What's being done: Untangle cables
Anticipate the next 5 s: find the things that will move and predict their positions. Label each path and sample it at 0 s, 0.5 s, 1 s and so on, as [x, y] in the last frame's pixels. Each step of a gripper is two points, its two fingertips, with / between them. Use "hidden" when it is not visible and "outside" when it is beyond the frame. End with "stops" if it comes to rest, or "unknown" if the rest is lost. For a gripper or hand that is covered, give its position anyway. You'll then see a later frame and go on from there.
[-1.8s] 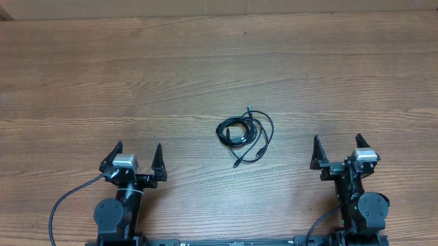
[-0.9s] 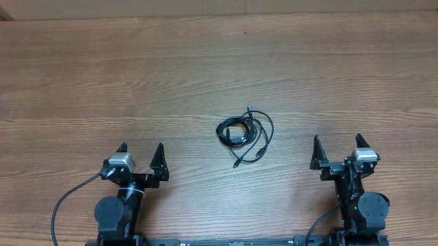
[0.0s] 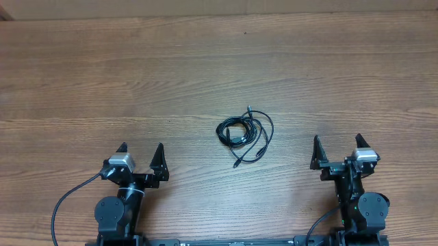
robot's left gripper: [128, 145]/[162, 146] [128, 145]/[162, 146] [128, 145]/[162, 146] [128, 145]/[162, 146] [128, 145]/[162, 146] [128, 145]/[162, 146] [131, 145]/[166, 150] [135, 134]/[172, 142] [166, 113]/[195, 122] [196, 127]/[215, 121] [199, 142]/[215, 130]

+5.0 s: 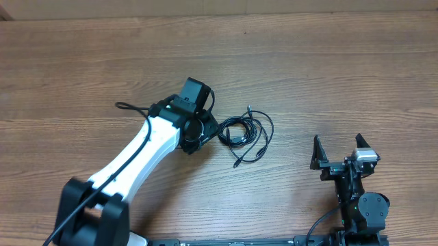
tangled black cable bundle: [244, 135] [244, 135] [242, 137] [237, 139] [219, 106] [217, 106] [219, 107] [227, 107] [234, 102] [241, 96] [256, 100]
robot's left gripper: [199, 142]/[215, 130] [206, 141]/[220, 127] [214, 140]/[222, 133] [210, 135]/[210, 135] [194, 97]/[195, 97] [189, 100]/[189, 100] [189, 102]/[189, 102] [207, 117]/[208, 116] [254, 118]/[254, 118] [256, 117]/[256, 117] [220, 96]/[220, 96]
robot's right gripper: [318, 137]/[356, 136] [318, 137]/[356, 136] [318, 137]/[356, 136] [318, 137]/[356, 136] [318, 137]/[356, 136] [318, 137]/[356, 136] [304, 142]/[327, 138] [299, 147]/[295, 154] [294, 151]/[289, 158] [291, 154]/[291, 155] [295, 150]/[292, 155]

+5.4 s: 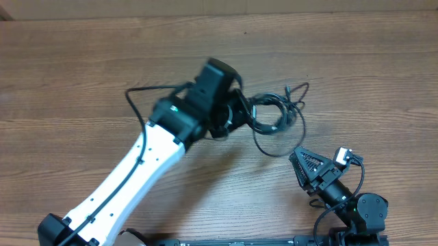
tangled black cable bundle: [276, 116] [287, 124] [267, 124] [238, 125] [228, 134] [228, 133] [227, 132] [228, 132] [231, 135] [235, 139] [234, 142]
robot's left gripper: [249, 115]/[249, 115] [259, 120]/[259, 120] [249, 114]/[249, 114] [220, 96]/[221, 96] [223, 113]/[224, 113] [226, 115]/[226, 115] [208, 112]/[208, 112] [213, 114]/[213, 114] [217, 114]/[217, 114] [225, 119]/[226, 119] [213, 117]/[230, 116]
robot's right gripper: [295, 150]/[292, 155] [297, 150]/[297, 150] [298, 148]/[298, 148] [283, 161]/[283, 161] [277, 158]/[284, 167] [282, 143]/[286, 153] [278, 134]/[276, 159] [258, 120]/[253, 149] [252, 120]/[247, 150] [252, 132]/[252, 134] [250, 132]/[250, 132]

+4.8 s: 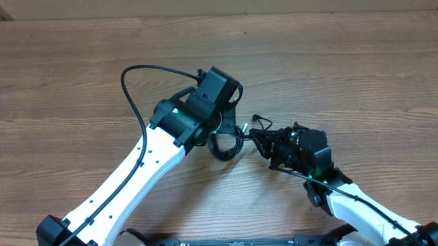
tangled black cable bundle: [232, 140] [238, 146] [239, 146] [240, 147] [242, 148] [241, 150] [238, 143] [237, 137] [247, 131] [255, 131] [256, 136]
robot's left gripper: [219, 117]/[226, 117] [208, 121]/[230, 120] [192, 141]/[213, 136] [202, 161]/[218, 154] [210, 162]/[220, 156] [215, 158]/[215, 158] [209, 154]/[209, 154] [209, 154]/[209, 154] [228, 147]/[228, 147] [236, 145]/[236, 144] [214, 126]/[214, 126]
robot's right gripper: [251, 132]/[251, 132] [250, 133]/[250, 133] [249, 133]/[249, 133] [249, 135]/[249, 135] [248, 136]/[248, 136] [247, 137]/[247, 138] [248, 143]/[250, 156] [249, 148]/[254, 167] [249, 149]/[254, 166] [250, 143]/[253, 156] [253, 152]/[254, 153]

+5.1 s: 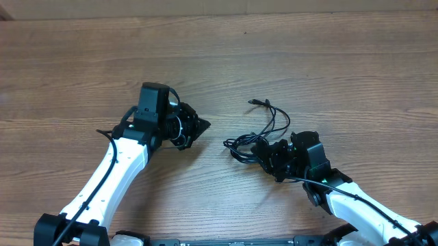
tangled black cable bundle: [256, 137] [256, 137] [256, 137] [258, 139] [244, 139] [239, 140] [239, 140] [240, 136] [241, 134] [244, 138] [244, 140]
robot's left gripper: [209, 124]/[209, 123] [211, 152]/[219, 140] [218, 154]/[228, 142] [229, 146]/[229, 146] [208, 131]/[208, 131] [199, 143]/[204, 133] [202, 148]/[209, 138] [210, 147]/[210, 147] [211, 140]/[211, 140] [221, 145]/[221, 145] [220, 138]/[220, 138]
robot's right gripper: [253, 152]/[254, 153] [253, 152]/[254, 153] [253, 152]/[253, 153] [252, 153]/[252, 154] [253, 163]/[254, 165] [251, 159]/[256, 169] [252, 157]/[257, 169] [252, 158]/[257, 170] [244, 152]/[248, 162] [238, 155]/[240, 160] [248, 166]/[248, 166]

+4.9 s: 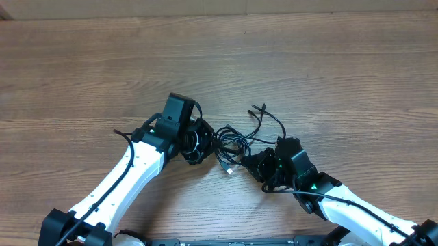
tangled black cable bundle: [244, 139] [244, 140] [242, 142] [240, 143] [238, 145] [239, 147] [249, 148] [248, 154] [223, 139] stops
robot's left gripper: [219, 143]/[219, 143] [226, 133]/[226, 132] [198, 156]/[222, 144] [193, 163]/[215, 151] [203, 168]/[217, 155] [212, 163]/[214, 162] [228, 158]/[229, 157] [225, 157]/[225, 157] [179, 150]/[190, 144] [204, 140]/[218, 146] [207, 146]/[214, 150]
robot's right gripper: [244, 162]/[244, 162] [252, 166]/[252, 166] [247, 158]/[259, 175] [247, 156]/[260, 175] [246, 156]/[260, 175] [246, 156]/[260, 175] [246, 160]/[257, 173] [247, 160]/[257, 171] [245, 155]/[260, 172] stops

